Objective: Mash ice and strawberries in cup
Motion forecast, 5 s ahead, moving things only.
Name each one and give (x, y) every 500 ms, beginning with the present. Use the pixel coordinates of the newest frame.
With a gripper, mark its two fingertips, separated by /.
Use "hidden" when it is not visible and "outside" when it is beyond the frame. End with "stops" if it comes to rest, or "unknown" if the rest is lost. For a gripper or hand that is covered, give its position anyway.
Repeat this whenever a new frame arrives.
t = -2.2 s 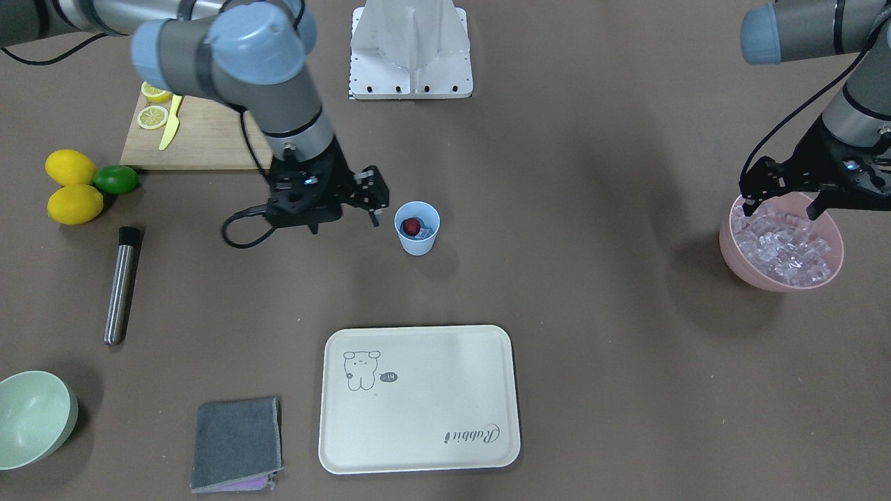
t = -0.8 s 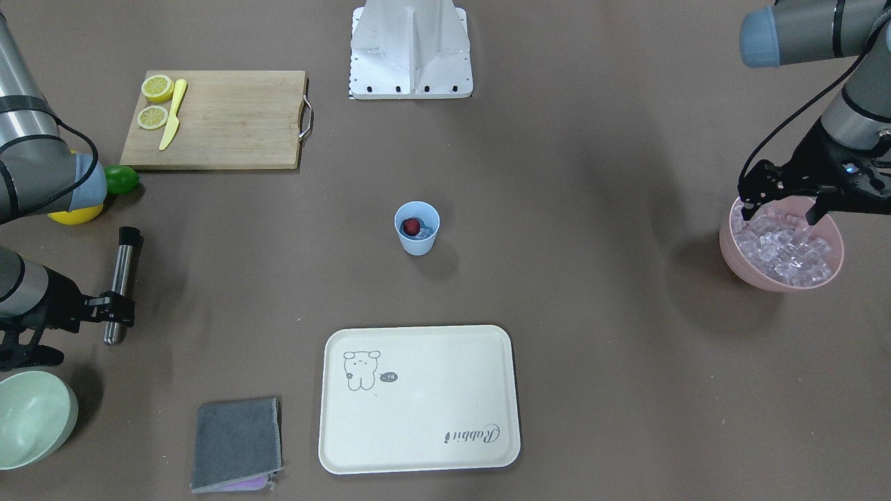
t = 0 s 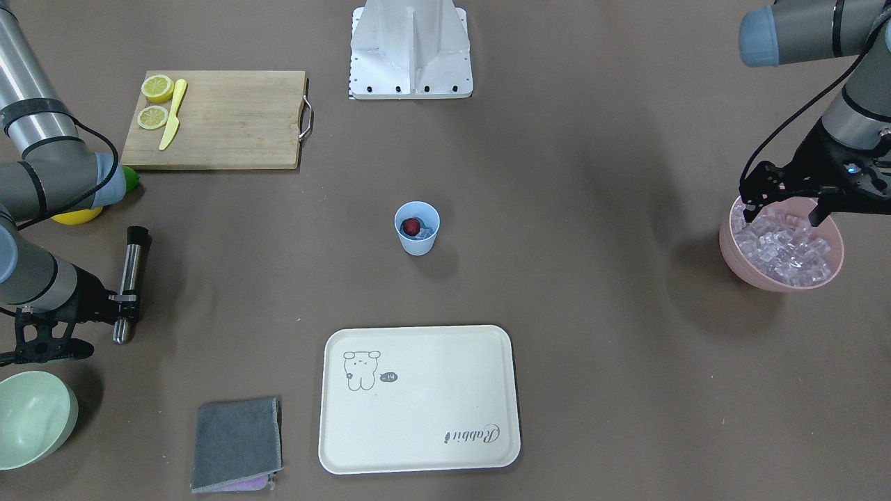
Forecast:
steel muddler with black tip: (129, 284) (171, 267) (212, 250) (259, 230) (323, 202) (387, 173) (416, 175) (416, 204) stops
robot's right gripper: (141, 318)/(111, 322) (135, 322)/(118, 325) (181, 289)/(161, 297) (287, 235)/(267, 247) (367, 202)/(350, 218) (433, 155)/(419, 171) (437, 181)/(423, 197) (427, 199)/(414, 214) (425, 202)/(412, 216) stops

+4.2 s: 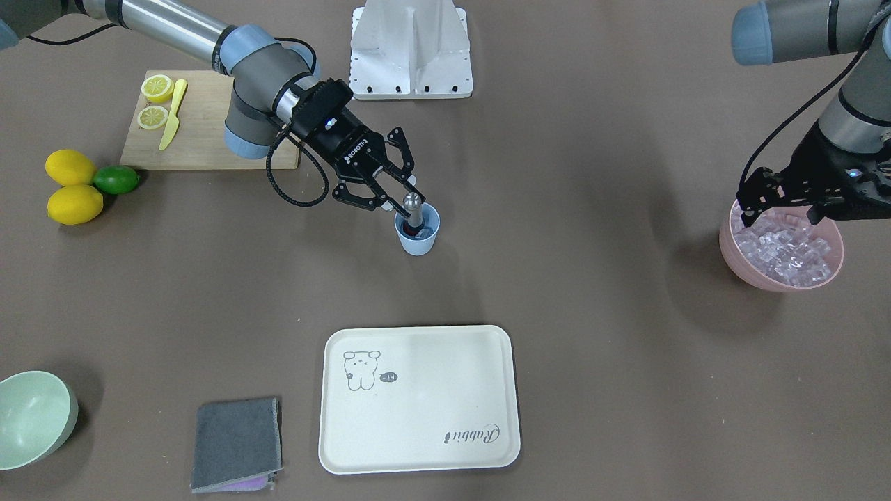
steel muddler with black tip: (414, 214) (415, 211) (417, 208) (416, 208) (413, 209) (412, 207) (411, 205) (357, 218) (282, 237) (207, 256) (172, 265)
robot's right gripper: (424, 208)/(411, 221) (425, 210)/(412, 223) (428, 205)/(415, 219) (425, 201)/(411, 215) (424, 205)/(411, 218) (424, 206)/(411, 219) (425, 204)/(412, 218) (399, 207)/(381, 220) (301, 256)/(281, 265) (206, 298)/(188, 302) (173, 311)/(156, 314)

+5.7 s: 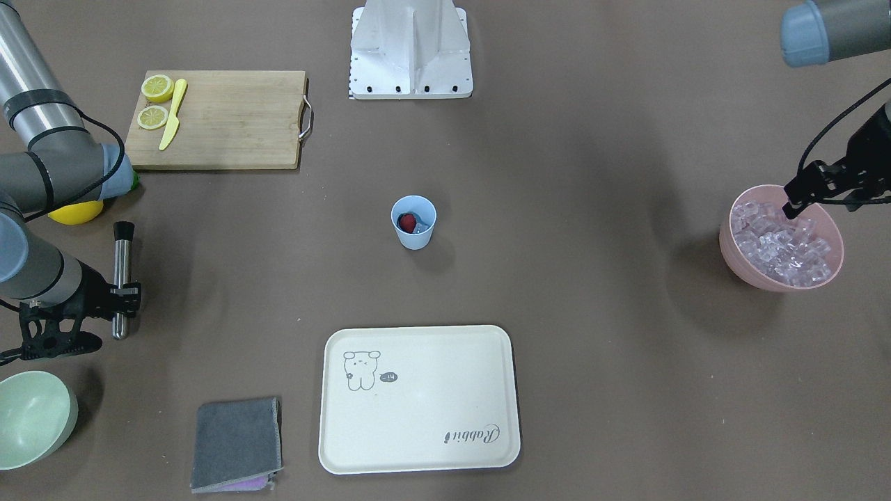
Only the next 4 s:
robot's left gripper: (846, 207)/(787, 214) (875, 204)/(820, 215) outside/(863, 206) outside outside outside outside stops
robot's right gripper: (132, 314)/(116, 316) (123, 317)/(103, 318) (80, 328)/(24, 329) outside outside outside outside outside outside

